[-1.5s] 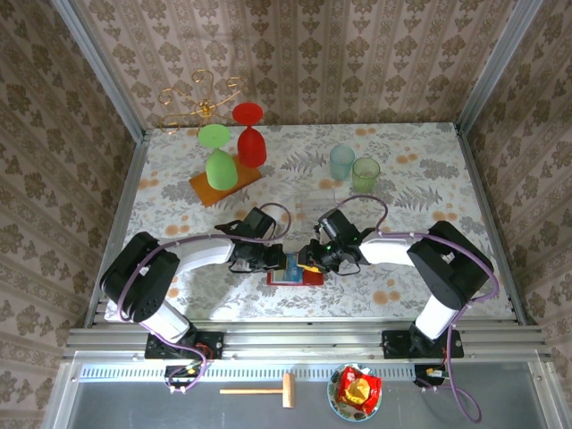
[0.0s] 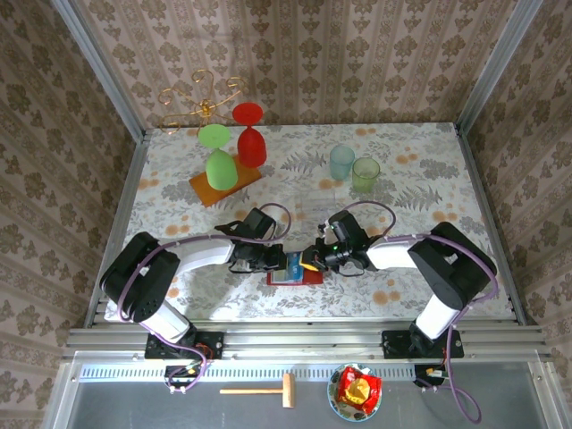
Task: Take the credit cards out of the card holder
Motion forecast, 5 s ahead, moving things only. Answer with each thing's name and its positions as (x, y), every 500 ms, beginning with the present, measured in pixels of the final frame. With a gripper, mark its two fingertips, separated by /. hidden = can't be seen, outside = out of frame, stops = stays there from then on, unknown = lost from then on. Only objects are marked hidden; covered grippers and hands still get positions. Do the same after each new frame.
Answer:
blue credit card: (295, 265) (306, 254) (318, 242) (325, 231) (321, 220) (318, 211) (323, 214) (322, 220) stops
robot's left gripper: (283, 267)/(285, 267) (284, 267)/(285, 267) (282, 266)/(286, 265) (271, 248)/(276, 247) (263, 244)/(269, 243) (260, 242)/(265, 240) (259, 240)/(264, 237) (261, 236)/(265, 234) stops
robot's right gripper: (301, 262)/(302, 263) (313, 258)/(313, 258) (320, 241)/(320, 241) (329, 227)/(329, 227) (322, 211)/(322, 211) (319, 206)/(319, 206) (322, 209)/(322, 209) (321, 215)/(321, 215) (320, 219)/(320, 218) (320, 216)/(320, 216) (320, 211)/(320, 210)

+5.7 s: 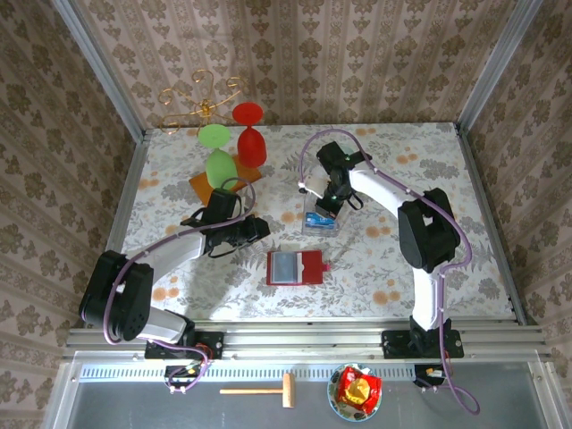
robot's left gripper: (265, 234)/(269, 232) (266, 236)/(270, 234) (266, 236)/(270, 234) (266, 236)/(270, 234) (267, 245)/(272, 243) (268, 259)/(271, 258) (270, 266)/(272, 265) (270, 266)/(271, 265) (270, 266)/(271, 265) (269, 266)/(271, 265) (266, 262)/(271, 260)
robot's right gripper: (321, 213)/(321, 213) (321, 209)/(321, 209) (320, 212)/(320, 212) (320, 214)/(320, 214) (312, 226)/(312, 226) (293, 251)/(293, 251) (285, 256)/(290, 257) (280, 260)/(289, 263) (284, 264)/(294, 267) (288, 264)/(298, 267) (289, 263)/(299, 267)

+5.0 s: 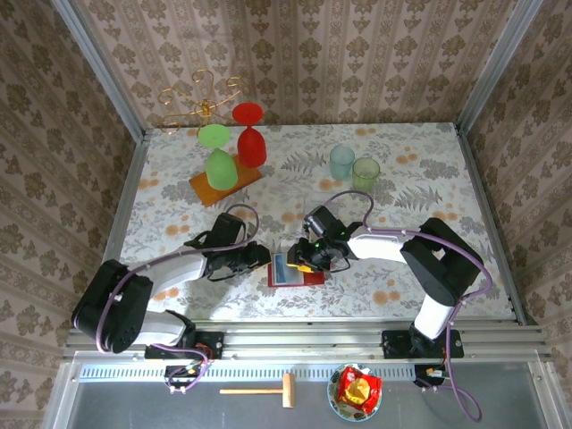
robot's left gripper: (266, 262)/(271, 260) (275, 261)/(280, 258) (282, 263)/(286, 261) (287, 254)/(293, 251) (300, 253)/(311, 248) (306, 257)/(318, 252) (301, 253)/(311, 250) (279, 259)/(289, 256) (272, 260)/(281, 256) (272, 259)/(281, 256) (271, 264)/(279, 261)
robot's right gripper: (289, 263)/(299, 267) (289, 262)/(298, 266) (289, 261)/(298, 265) (302, 244)/(310, 249) (320, 244)/(329, 249) (328, 245)/(337, 250) (317, 254)/(325, 258) (301, 258)/(309, 261) (302, 267)/(310, 270) (301, 269)/(310, 273) (290, 258)/(298, 262)

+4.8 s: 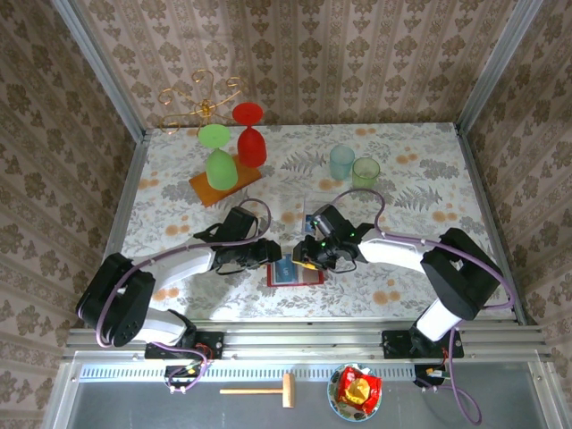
robot's left gripper: (273, 259)/(281, 256) (270, 266)/(278, 263) (269, 266)/(277, 263) (270, 267)/(278, 264) (269, 267)/(277, 264) (274, 262)/(277, 261) (276, 266)/(277, 266) (274, 269)/(276, 268) (274, 269)/(276, 268) (277, 264)/(278, 264) (279, 267)/(280, 267)

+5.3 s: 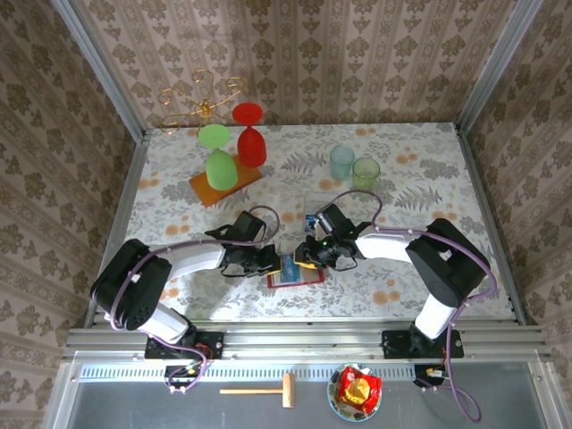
blue credit card: (289, 267) (289, 267) (289, 267) (293, 267) (298, 266) (303, 265) (302, 266) (305, 260) (315, 238) (327, 220) (324, 210)
robot's left gripper: (279, 269)/(280, 268) (279, 269)/(280, 269) (279, 269)/(280, 269) (279, 269)/(280, 269) (278, 269)/(280, 269) (279, 269)/(280, 269) (279, 269)/(280, 269) (278, 269)/(280, 268) (275, 253)/(279, 251) (268, 247)/(273, 245) (265, 245)/(270, 242)
robot's right gripper: (296, 260)/(301, 262) (296, 263)/(300, 265) (294, 263)/(298, 264) (296, 264)/(298, 265) (308, 261)/(308, 261) (309, 260)/(310, 261) (308, 264)/(310, 265) (308, 259)/(309, 259) (321, 235)/(321, 235) (332, 217)/(332, 217) (327, 206)/(327, 206)

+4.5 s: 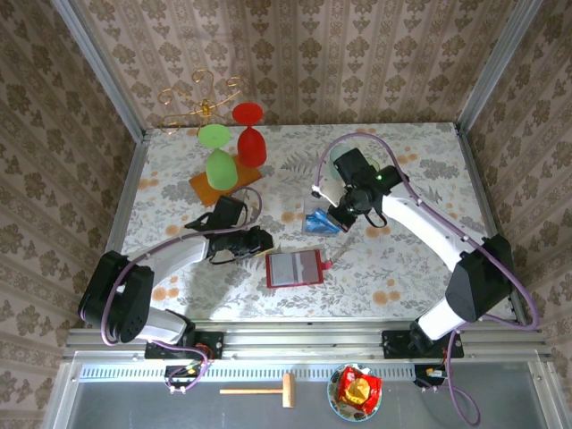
blue credit card: (327, 221) (324, 211) (321, 209) (320, 212) (321, 219) (320, 223) (320, 223) hidden hidden (320, 223) hidden
robot's left gripper: (269, 248)/(273, 246) (265, 245)/(270, 242) (265, 244)/(270, 241) (265, 244)/(269, 241) (265, 244)/(269, 241) (265, 244)/(269, 241) (266, 243)/(270, 240) (267, 246)/(271, 243) (267, 255)/(271, 253) (267, 267)/(272, 264) (268, 267)/(271, 266)
robot's right gripper: (332, 218)/(332, 218) (327, 207)/(327, 207) (322, 200)/(322, 200) (322, 208)/(322, 208) (323, 213)/(323, 213) (323, 217)/(323, 214) (322, 215)/(324, 211) (312, 215)/(317, 214) (304, 240)/(311, 241) (294, 250)/(302, 252) (289, 256)/(296, 258)

